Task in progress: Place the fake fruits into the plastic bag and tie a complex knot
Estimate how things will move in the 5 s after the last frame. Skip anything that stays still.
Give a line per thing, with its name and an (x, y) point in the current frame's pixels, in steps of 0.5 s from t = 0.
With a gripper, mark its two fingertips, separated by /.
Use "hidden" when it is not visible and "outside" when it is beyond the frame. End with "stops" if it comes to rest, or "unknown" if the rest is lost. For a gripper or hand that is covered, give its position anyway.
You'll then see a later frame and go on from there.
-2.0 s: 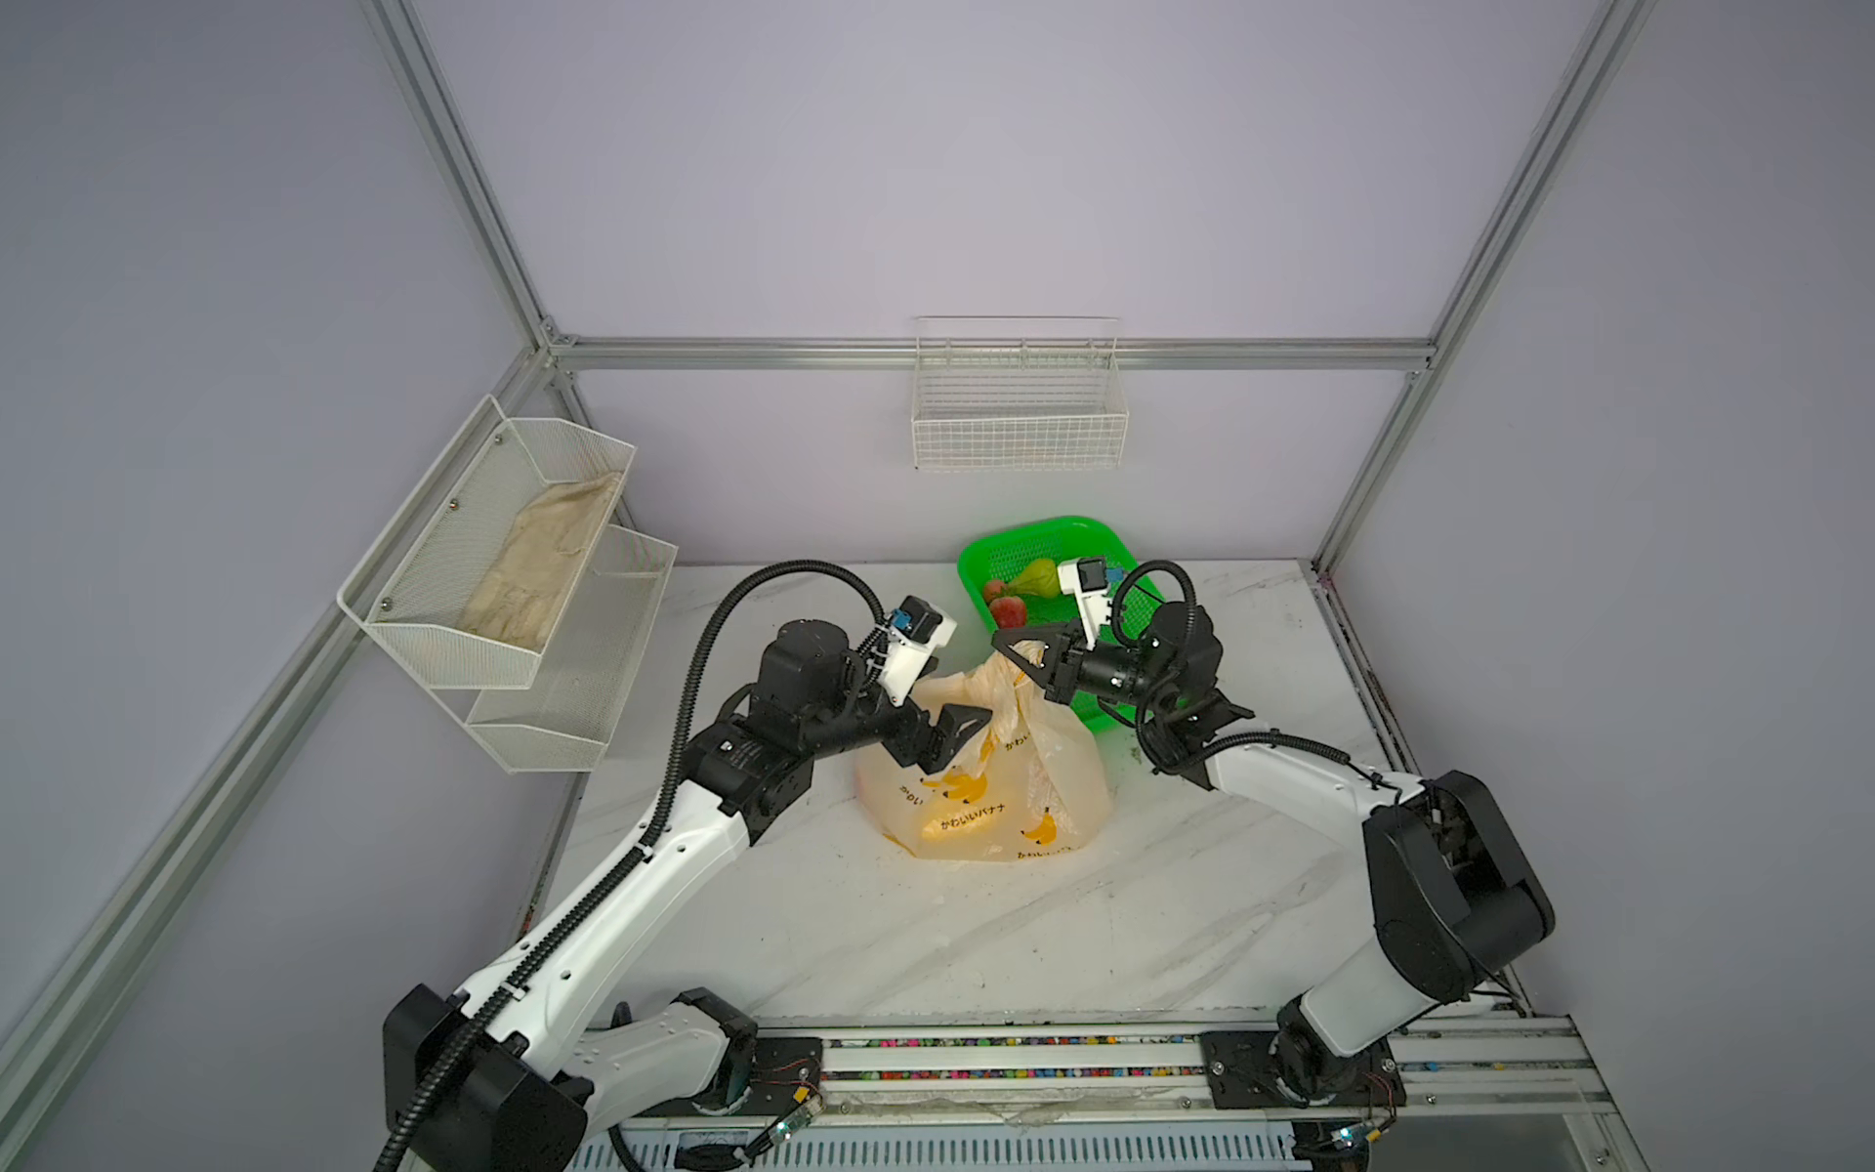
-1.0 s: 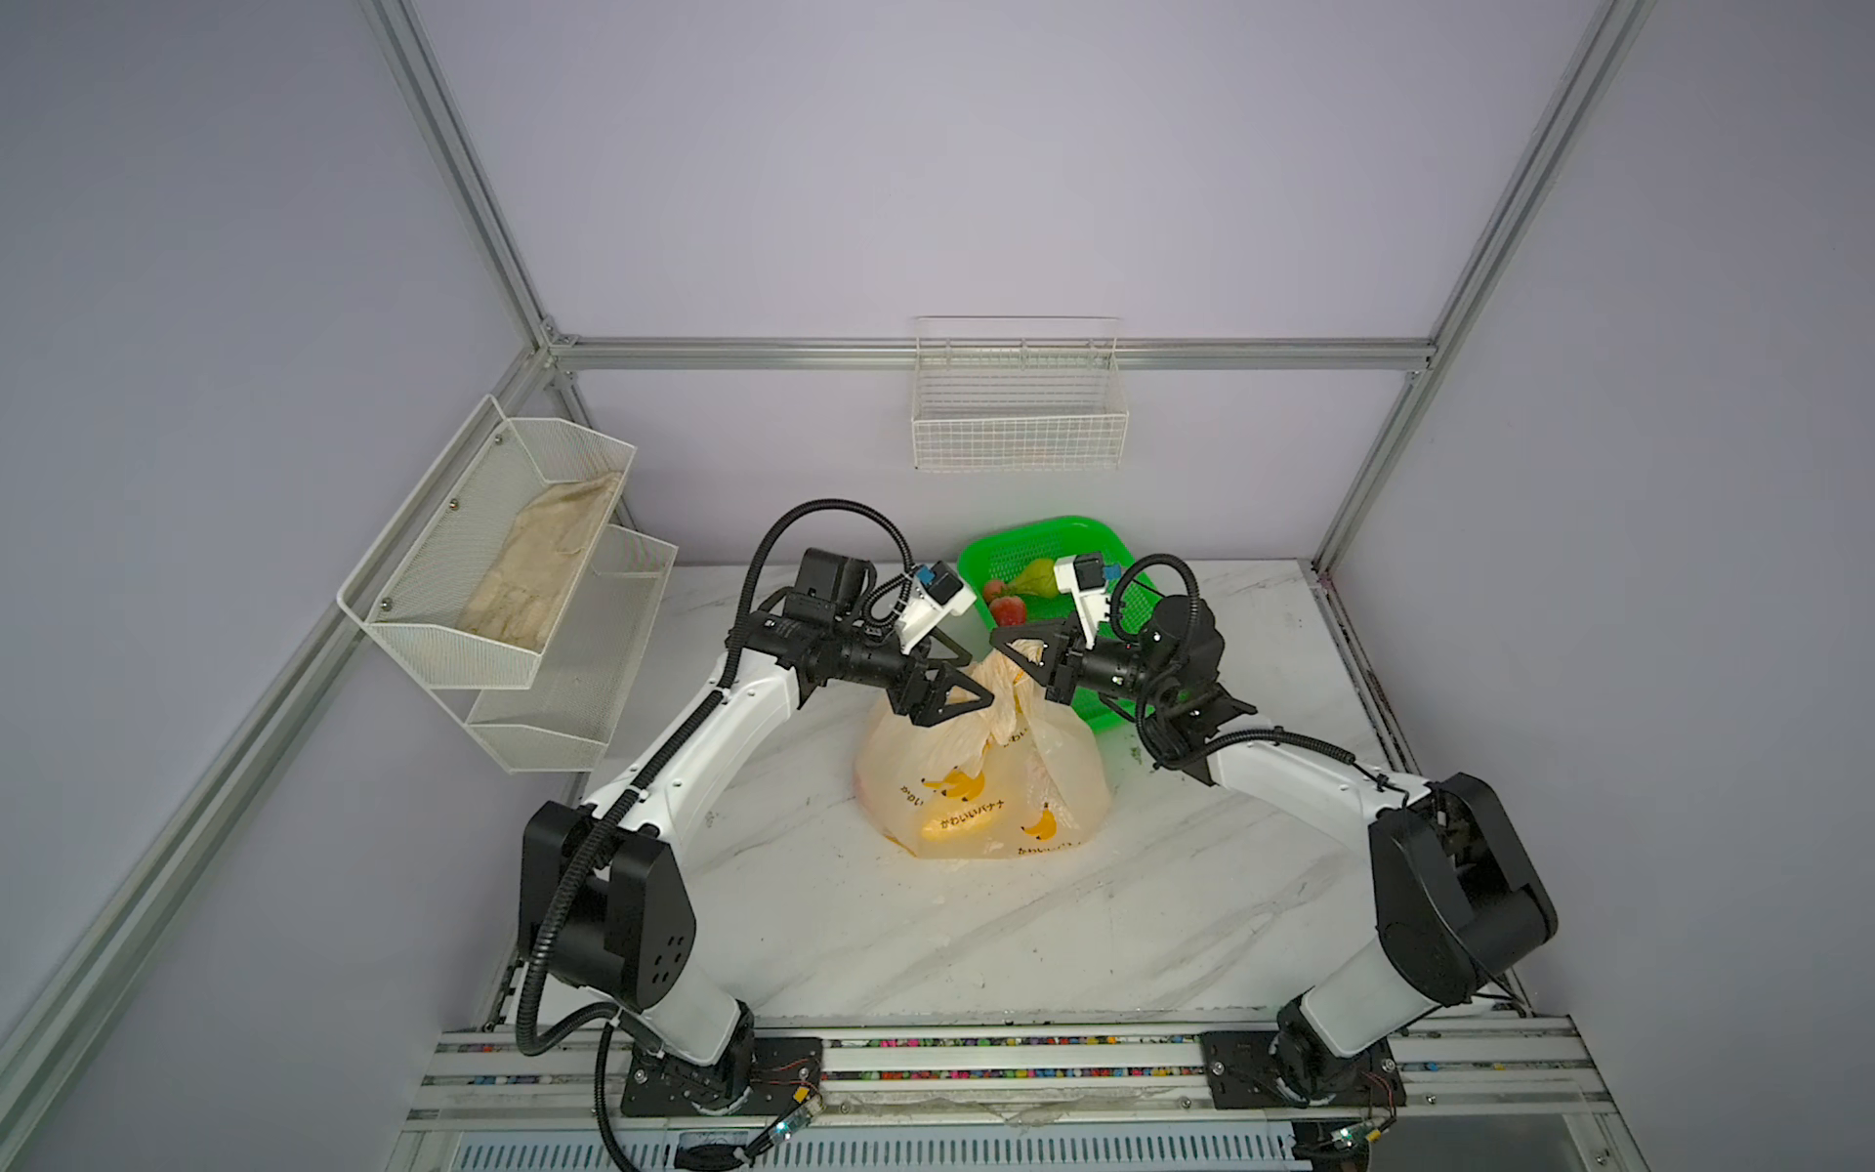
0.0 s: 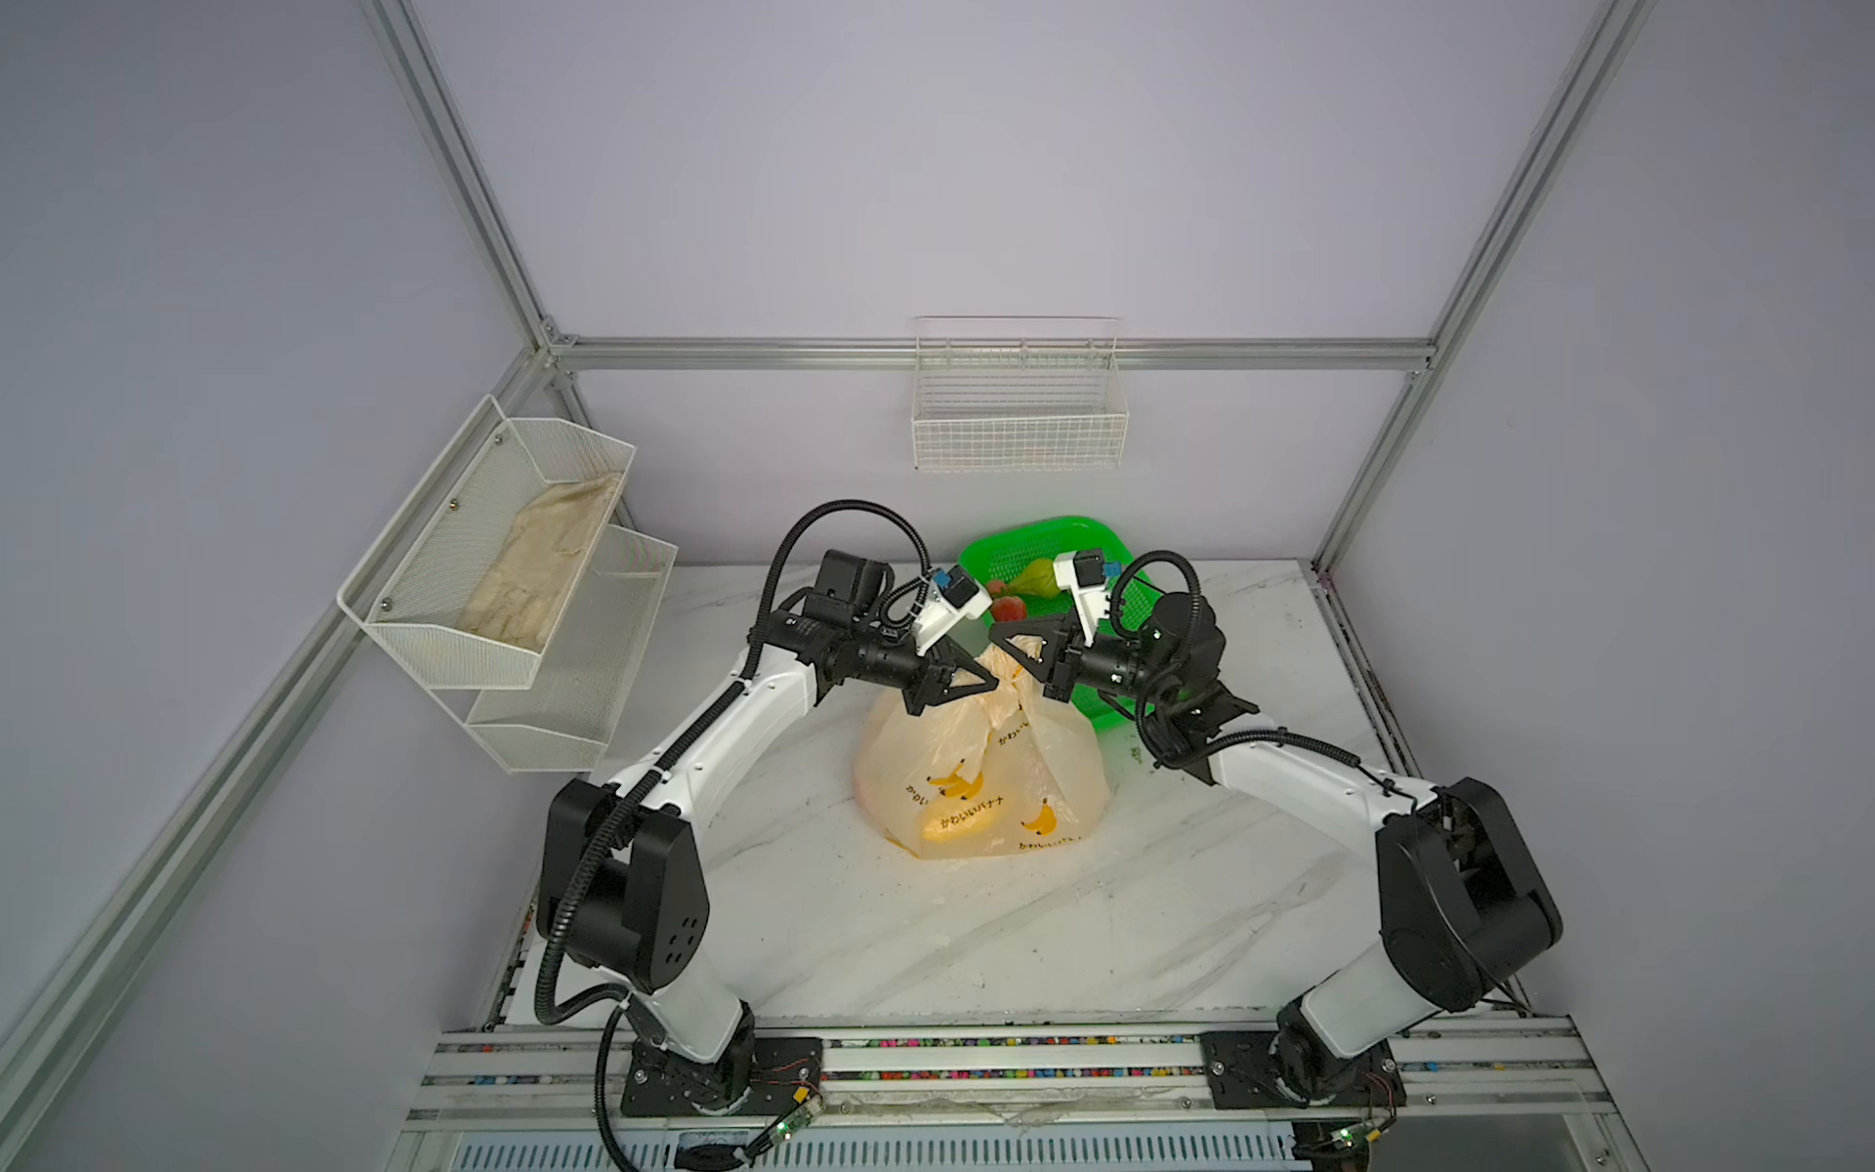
robot's left gripper: (997, 680)/(997, 681) (990, 669)/(990, 670) (987, 678)/(987, 679) (988, 680)/(989, 682) (990, 683)/(991, 685) (991, 684)/(991, 686) (990, 686)/(991, 687) (990, 686)/(990, 688) (960, 671)/(979, 734) (950, 652)/(992, 721) (942, 643)/(982, 697)
robot's right gripper: (990, 633)/(990, 632) (995, 681)/(1014, 636) (994, 697)/(1006, 640) (987, 698)/(992, 650) (995, 697)/(1002, 635) (992, 703)/(995, 655) (994, 697)/(995, 675) (990, 692)/(990, 690) (996, 680)/(996, 678) stops

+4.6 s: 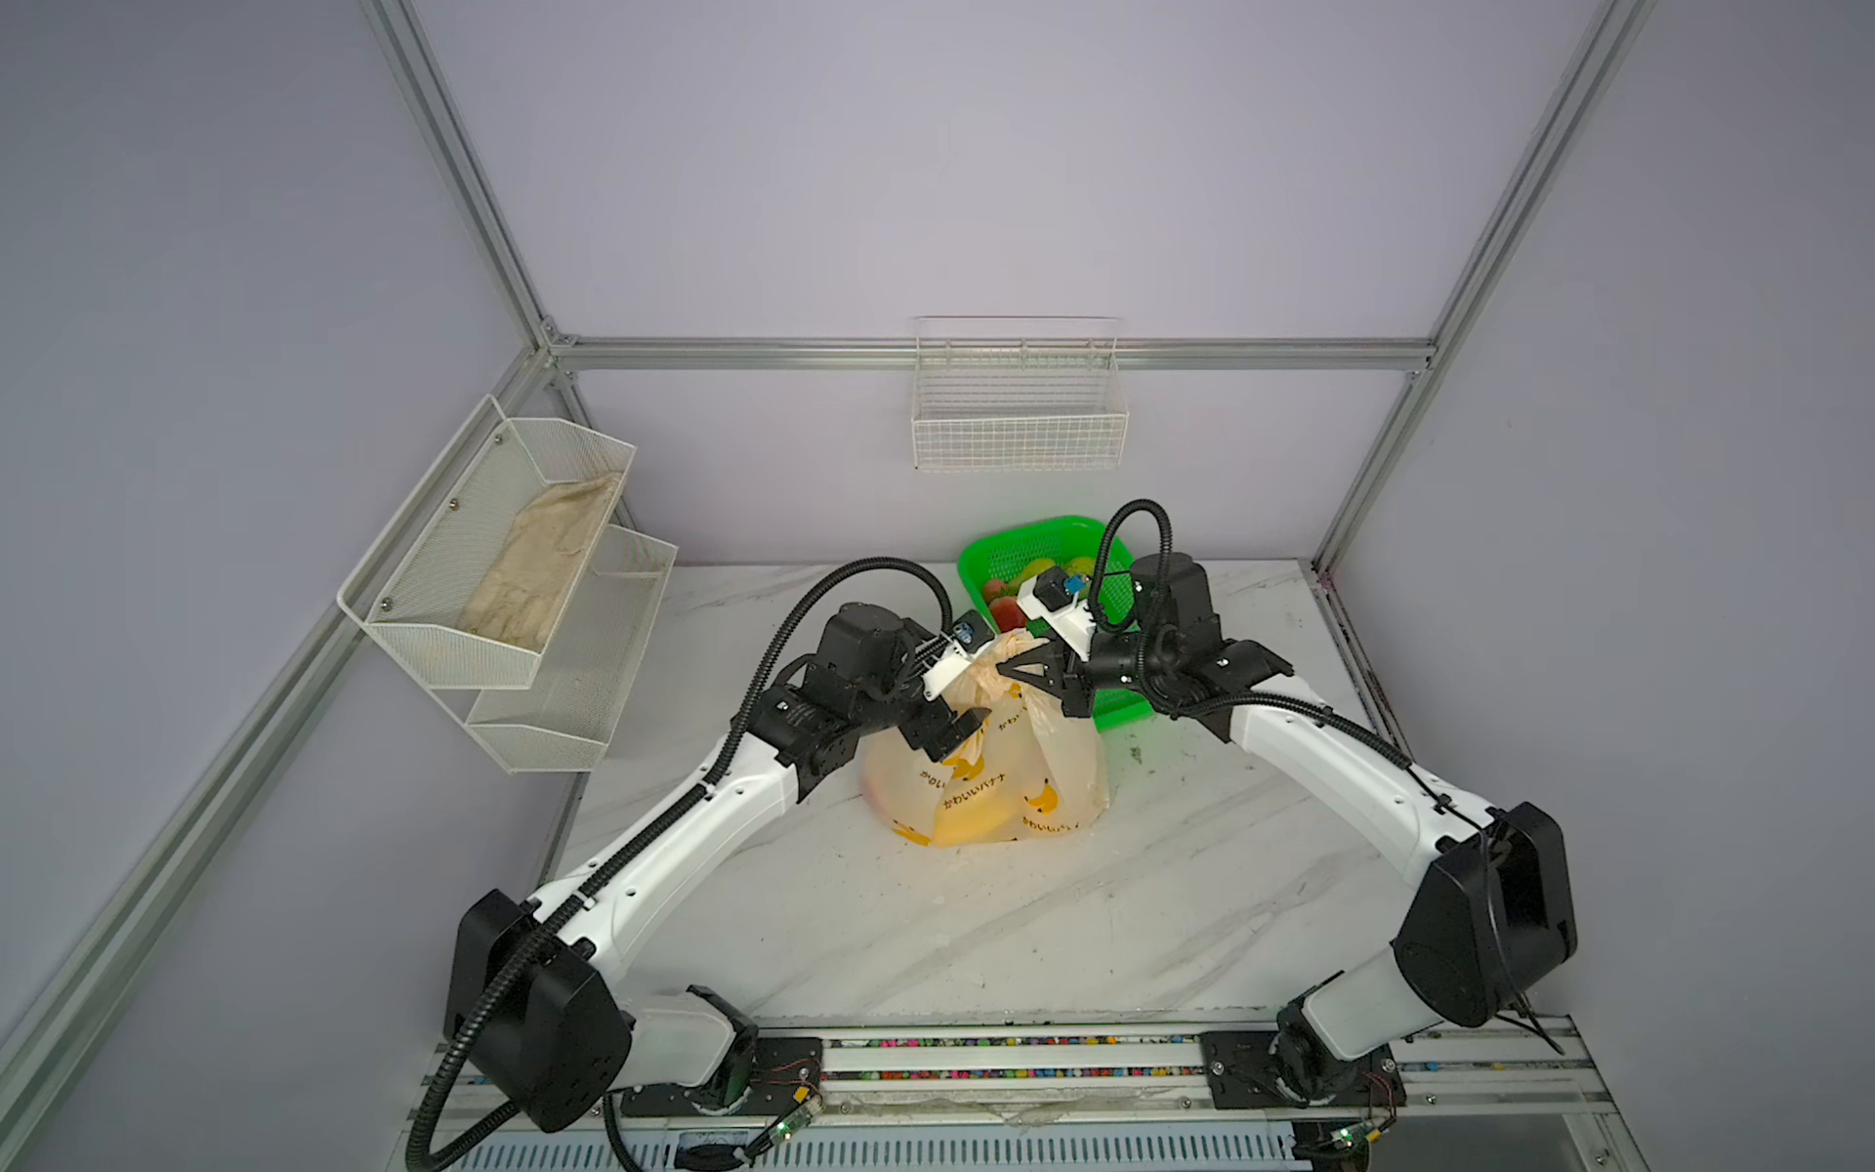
beige banana-print plastic bag: (987, 750) (992, 750) (993, 750) (989, 752) (985, 755) (984, 758) (984, 754) (974, 745) (962, 754) (954, 762) (952, 771)
robot's left gripper: (943, 646)/(987, 712) (942, 645)/(975, 690) (957, 665)/(959, 668) (965, 672)/(966, 673) (967, 680)/(968, 681) (964, 689)/(965, 691) (958, 699)/(959, 700) (976, 686)/(978, 688) (976, 676)/(981, 681) (965, 694)/(994, 729) (901, 683)/(941, 727)

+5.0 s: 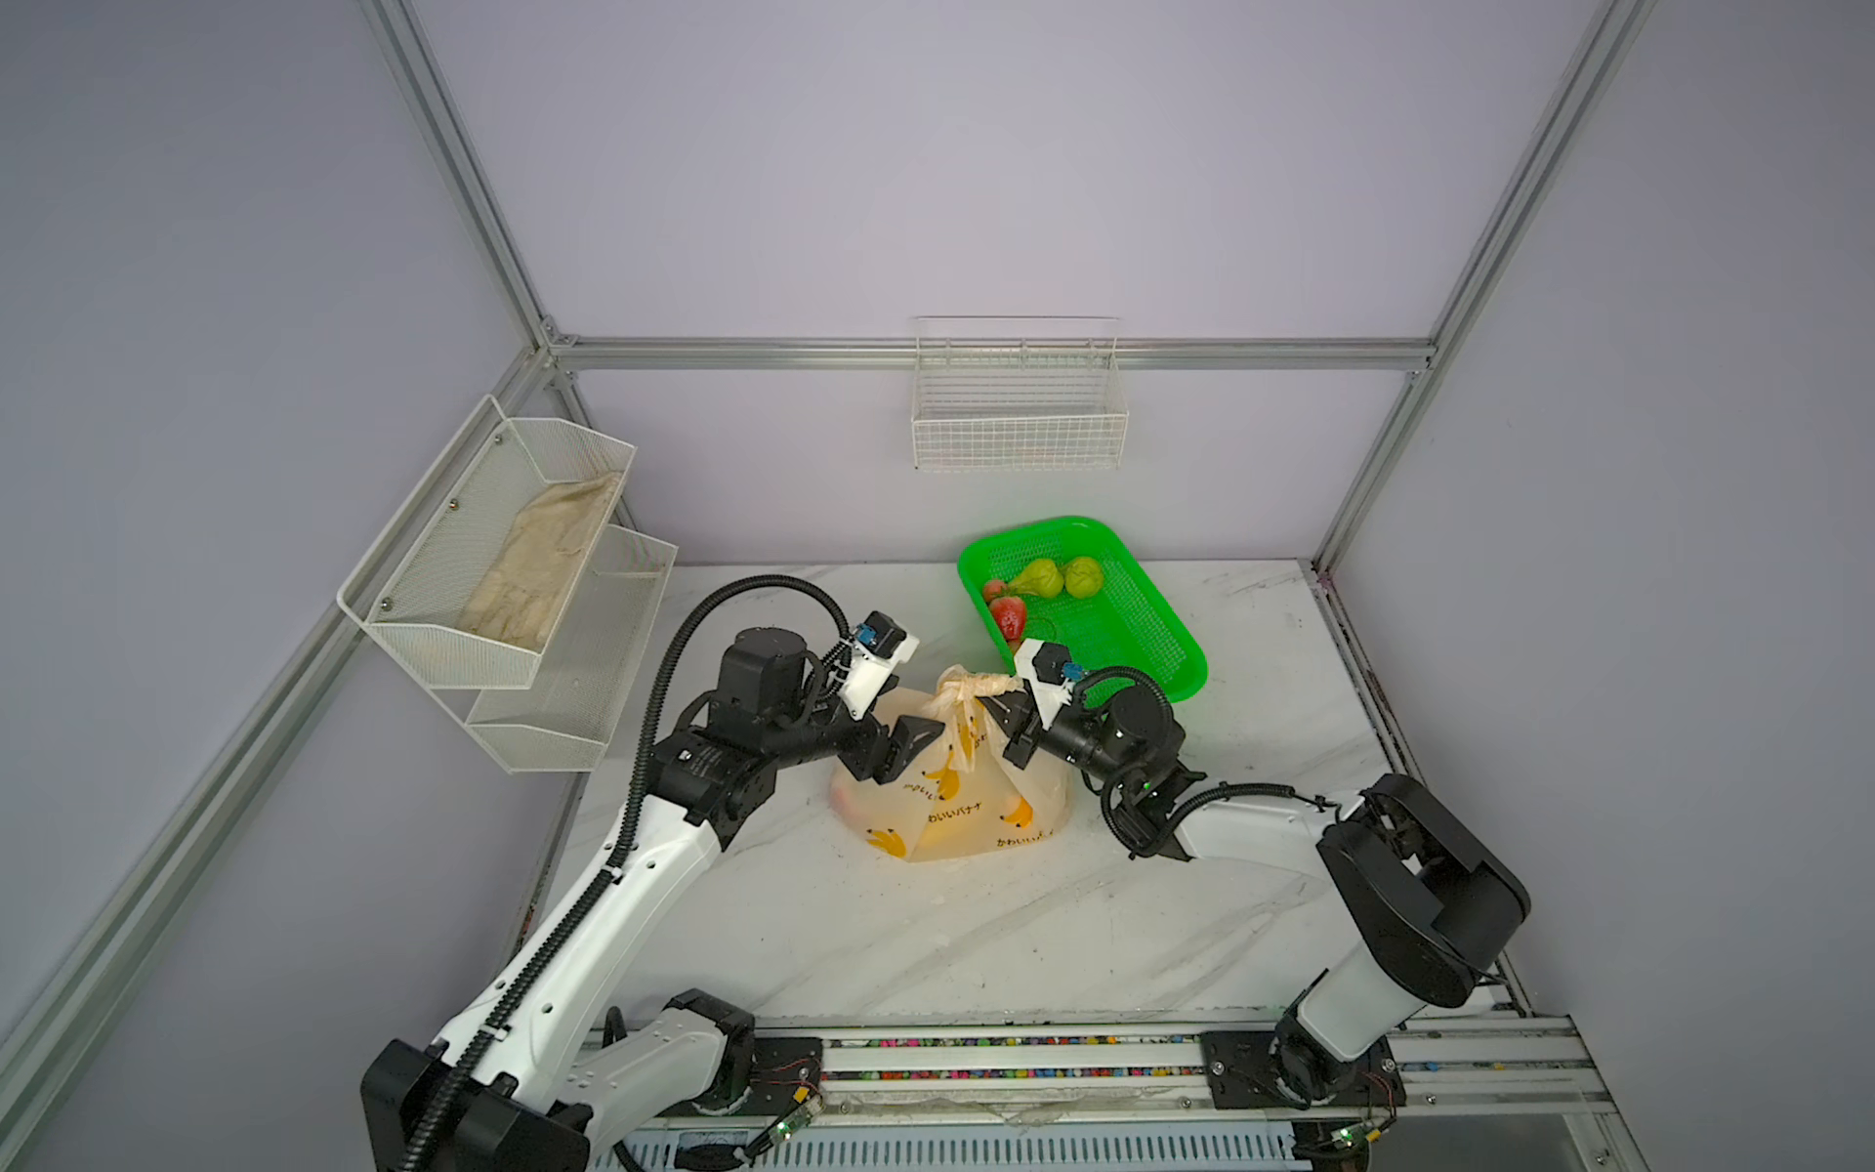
robot's left gripper: (901, 683)/(941, 727) (888, 675)/(907, 700) (919, 681)/(933, 706) (965, 715)/(972, 730) (957, 712)/(979, 751) (909, 720)/(944, 773) (915, 713)/(924, 724) (945, 726)/(951, 734) (946, 736)/(951, 741) (930, 725)/(942, 735) (914, 742)/(923, 757)
robot's right gripper: (966, 683)/(967, 682) (955, 679)/(956, 678) (955, 659)/(956, 658) (953, 657)/(954, 655) (954, 687)/(955, 685) (949, 696)/(950, 695) (948, 700)/(949, 698) (950, 690)/(951, 688) (948, 692)/(949, 691) (944, 699)/(945, 699) (936, 708)/(936, 707)

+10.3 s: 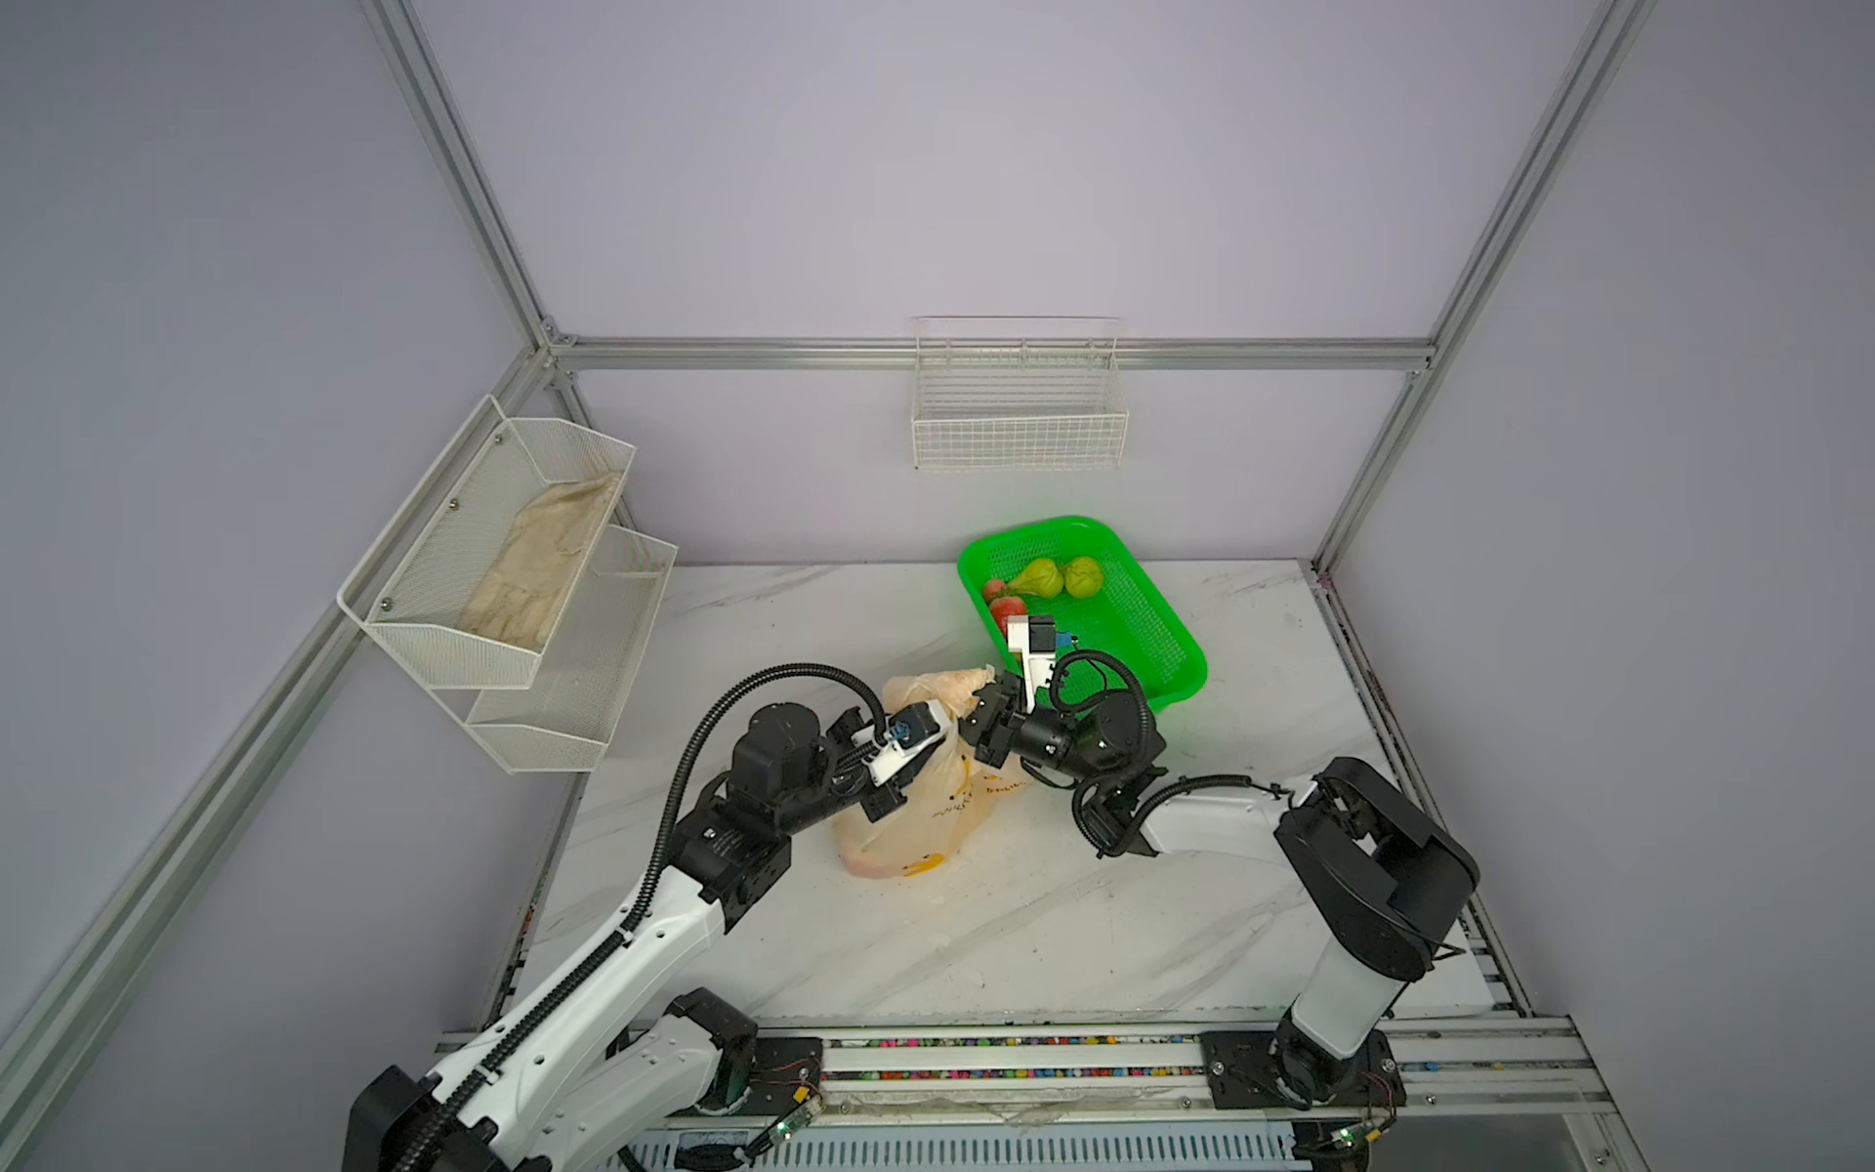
robot's left gripper: (934, 721)/(945, 741) (893, 740)/(908, 767) (903, 753)/(907, 764) (901, 733)/(907, 745) (901, 717)/(912, 736) stops
robot's right gripper: (922, 687)/(923, 686) (932, 700)/(932, 699) (929, 711)/(929, 709) (928, 711)/(928, 710) (928, 714)/(928, 713) (925, 715)/(925, 714) (922, 714)/(922, 713) (924, 713)/(926, 710) (957, 713)/(973, 685) (971, 708)/(986, 673) (978, 721)/(988, 694)

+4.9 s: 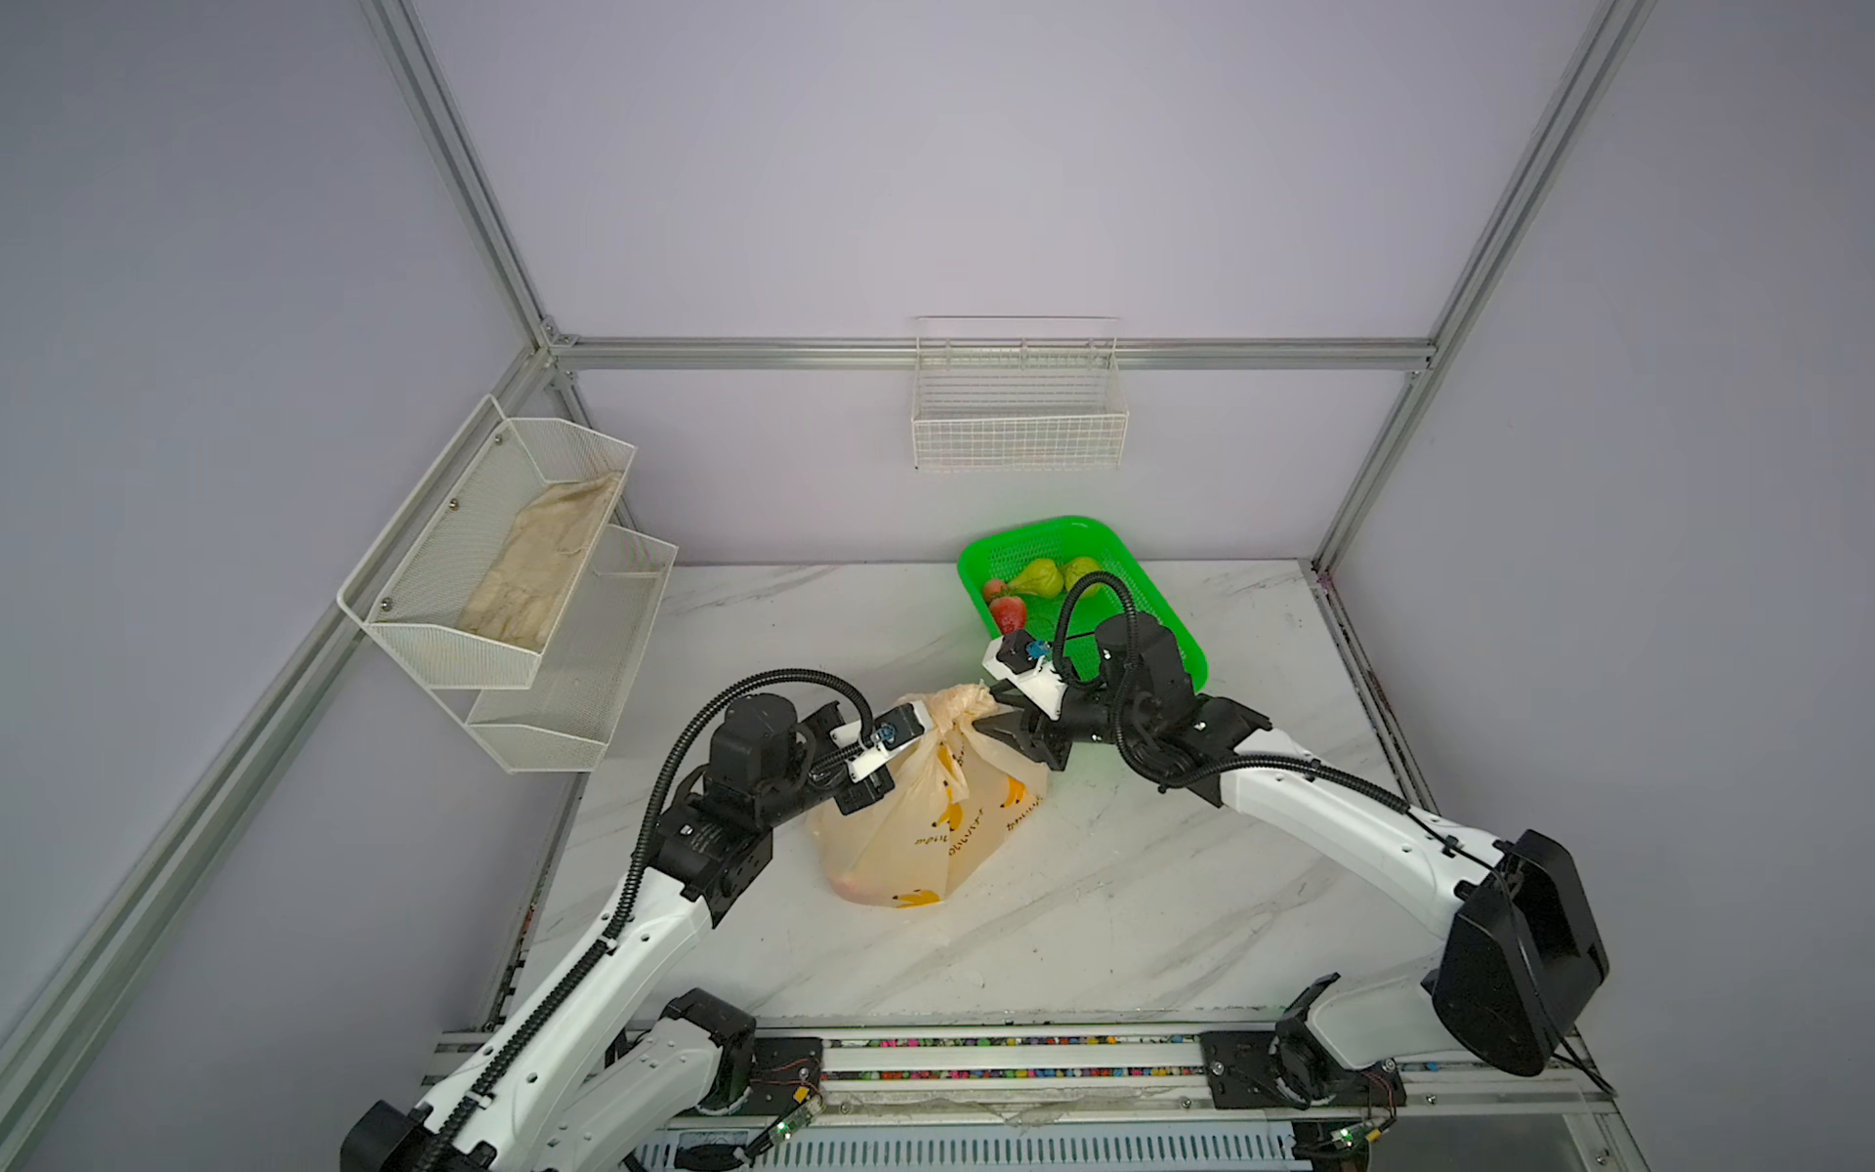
robot's left gripper: (911, 723)/(912, 725) (911, 723)/(912, 724) (904, 721)/(905, 723) (887, 710)/(888, 712) (843, 707)/(844, 708) (805, 711)/(806, 712) (804, 717)/(805, 718) (808, 725)/(809, 726) (747, 712)/(799, 730) (654, 704)/(742, 686) (696, 736)/(771, 731)
robot's right gripper: (975, 725)/(985, 696) (985, 709)/(986, 707) (1013, 699)/(1014, 698) (1037, 694)/(1038, 693) (1059, 715)/(1060, 714) (1074, 726)/(1076, 726) (1093, 739)/(1094, 739) (1099, 759)/(1100, 759) (1121, 692)/(1154, 691) (1162, 654)/(1239, 663) (1182, 697)/(1254, 706)

